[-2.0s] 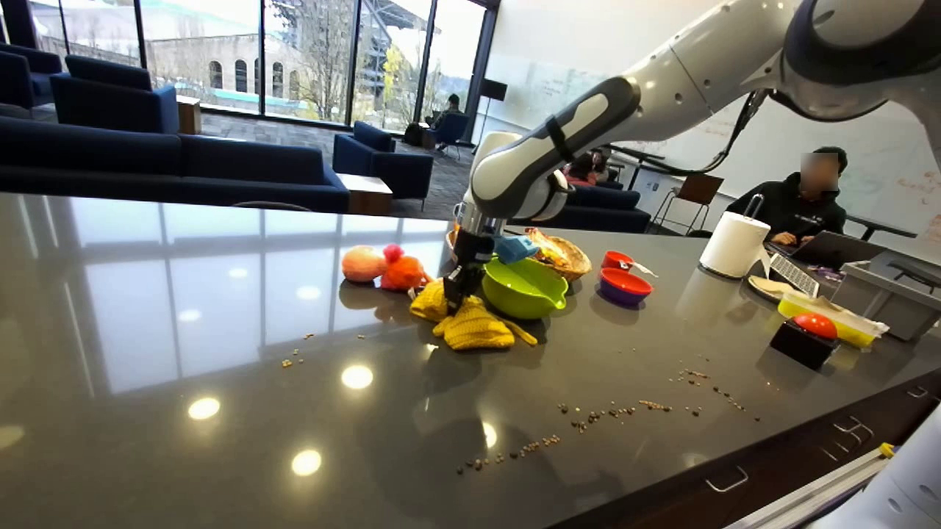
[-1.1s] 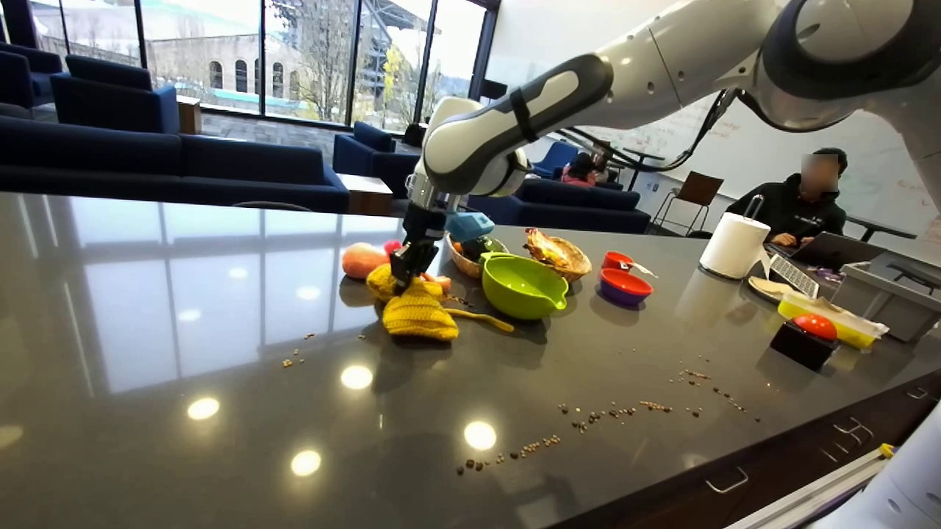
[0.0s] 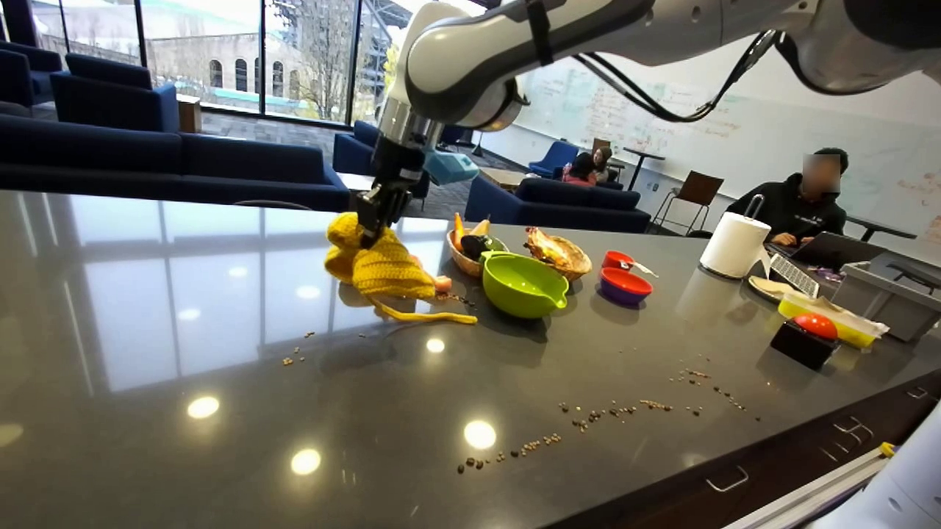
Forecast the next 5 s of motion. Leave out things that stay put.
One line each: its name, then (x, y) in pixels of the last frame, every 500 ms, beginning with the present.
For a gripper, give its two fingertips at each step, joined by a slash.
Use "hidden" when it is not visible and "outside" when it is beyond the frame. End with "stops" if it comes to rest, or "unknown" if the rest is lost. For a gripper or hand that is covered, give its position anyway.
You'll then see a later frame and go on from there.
yellow knitted cloth: (378, 262) (376, 256) (376, 256) (373, 264) (366, 288) (359, 320) stops
gripper: (374, 246)/(368, 248) (373, 240)/(368, 242) (373, 241)/(368, 243) (373, 239)/(367, 241) (380, 233)/(364, 238) (401, 218)/(372, 227) (434, 211)/(403, 218) (481, 213)/(448, 220) (537, 224)/(500, 232) (585, 240)/(545, 248) (567, 260)/(525, 265)

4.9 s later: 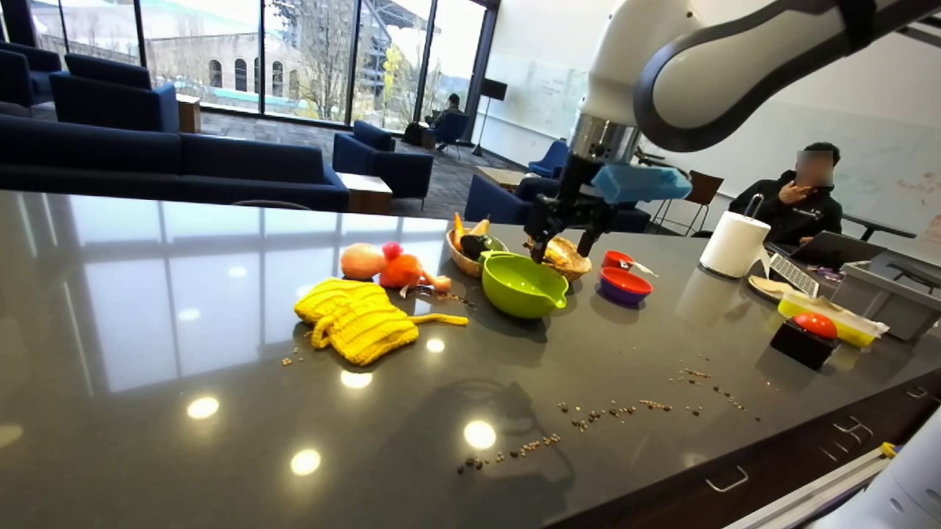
yellow knitted cloth: (359, 320) (359, 320) (359, 320) (359, 320) (359, 320) (358, 321) (354, 328) (357, 323) (354, 323) (375, 315) (393, 327)
gripper: (578, 256)/(536, 262) (529, 274)/(488, 279) (475, 286)/(438, 291) (438, 287)/(403, 288) (409, 293)/(372, 289) (386, 308)/(344, 303) (378, 329)/(337, 329) (373, 327)/(356, 330) (365, 322)/(359, 324) (383, 303)/(377, 305) (403, 315)/(396, 316)

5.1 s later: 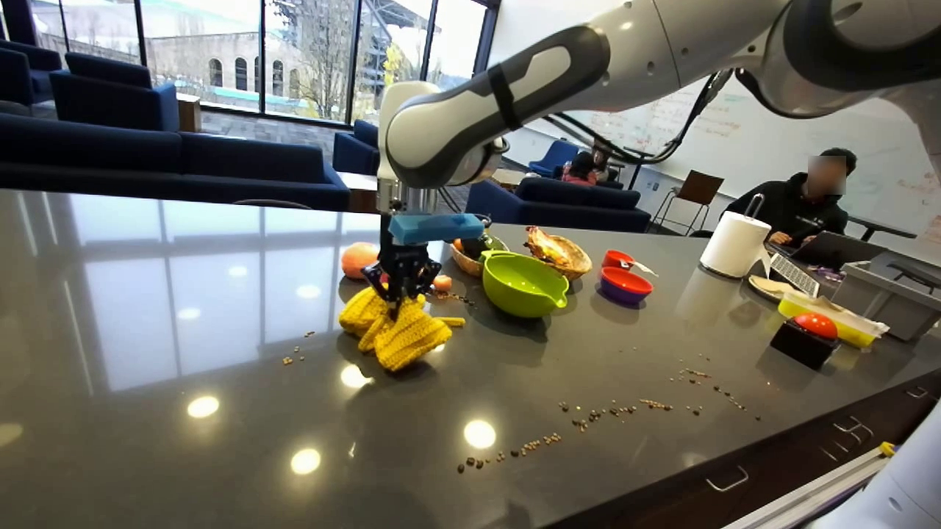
yellow knitted cloth: (396, 329) (394, 359) (397, 405) (401, 446) (405, 462) (431, 462) (459, 462) (506, 455) (553, 445) (596, 425) (632, 408)
brown seeds and crumbs: (609, 419) (609, 419) (609, 419) (609, 419) (609, 419) (612, 418) (616, 417) (630, 414) (644, 411) (663, 404) (680, 400)
gripper: (404, 318)/(397, 320) (403, 348)/(395, 350) (409, 390)/(399, 392) (418, 441)/(407, 443) (412, 461)/(401, 463) (448, 481)/(437, 483) (473, 472)/(463, 474) (517, 465)/(508, 466) (568, 450)/(560, 451) (612, 426)/(606, 427) (648, 410)/(643, 411)

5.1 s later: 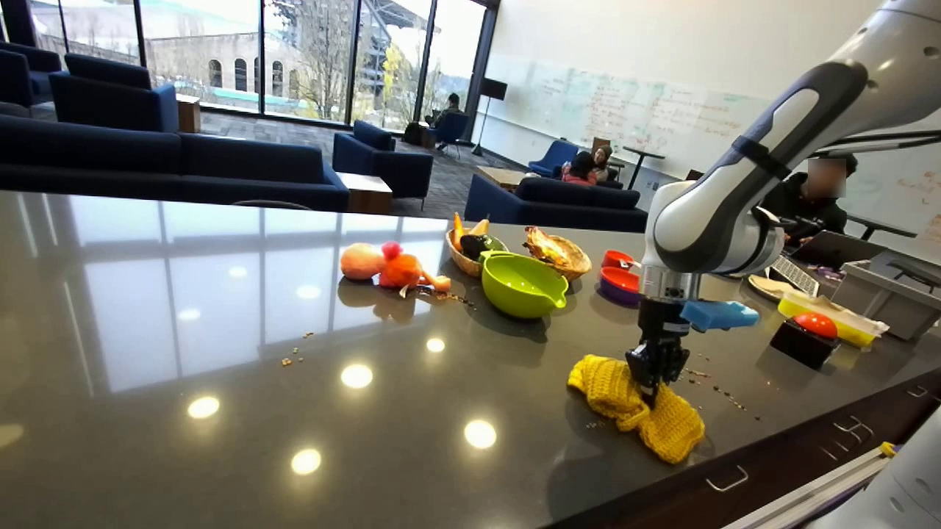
yellow knitted cloth: (637, 406) (660, 399) (684, 393) (721, 391) (734, 383) (699, 360) (649, 334) (602, 337) (557, 357) (547, 400) (565, 419)
brown seeds and crumbs: (682, 400) (695, 397) (708, 395) hidden hidden (735, 389) stops
gripper: (652, 408)/(647, 409) (676, 400)/(671, 402) (697, 394)/(692, 396) (736, 392)/(731, 394) (756, 387)/(751, 390) (712, 351)/(707, 353) (659, 322)/(654, 324) (613, 313)/(607, 315) (569, 344)/(562, 345) (553, 397)/(546, 398) (578, 432)/(570, 433)

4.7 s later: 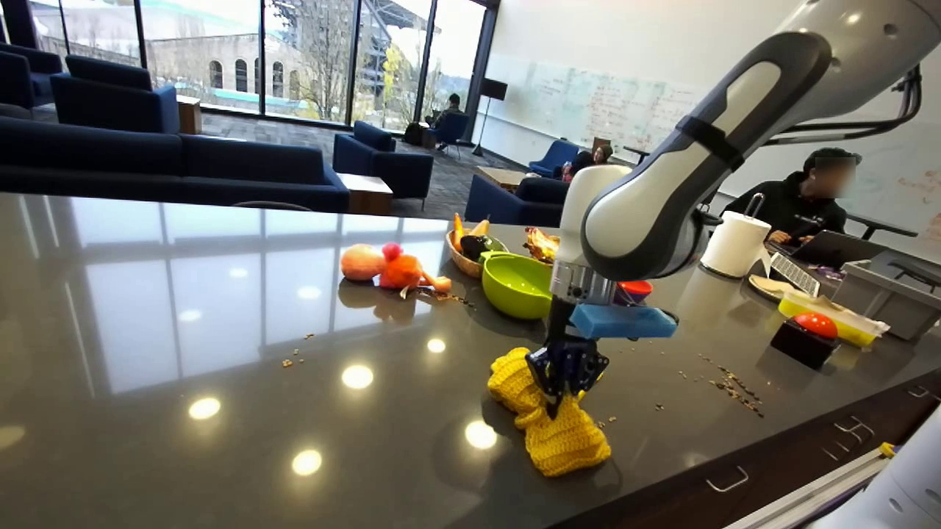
yellow knitted cloth: (550, 416) (579, 421) (629, 405) (680, 393) (703, 391) (654, 380) (605, 370) (545, 358) (464, 352) (396, 362) (379, 369)
gripper: (560, 417)/(552, 417) (594, 433)/(588, 435) (643, 416)/(637, 417) (698, 402)/(693, 403) (740, 405)/(734, 407) (702, 382)/(696, 384) (630, 359)/(624, 360) (554, 347)/(547, 349) (477, 337)/(470, 339) (402, 350)/(396, 352) (391, 354)/(385, 356)

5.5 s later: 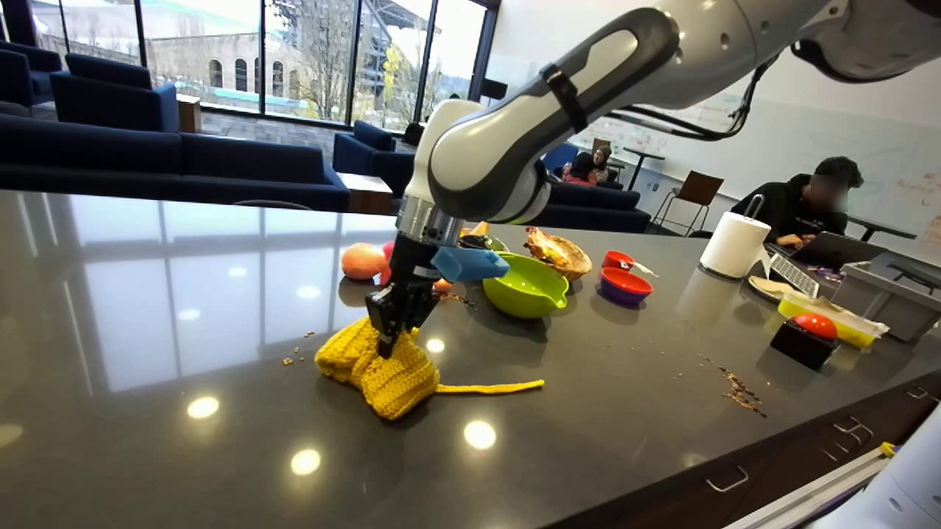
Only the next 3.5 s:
gripper: (391, 354)/(384, 355) (395, 349)/(388, 351) (412, 331)/(384, 337) (464, 322)/(419, 327) (536, 343)/(490, 349) (603, 341)/(558, 343) (643, 316)/(601, 316) (719, 301)/(687, 308)

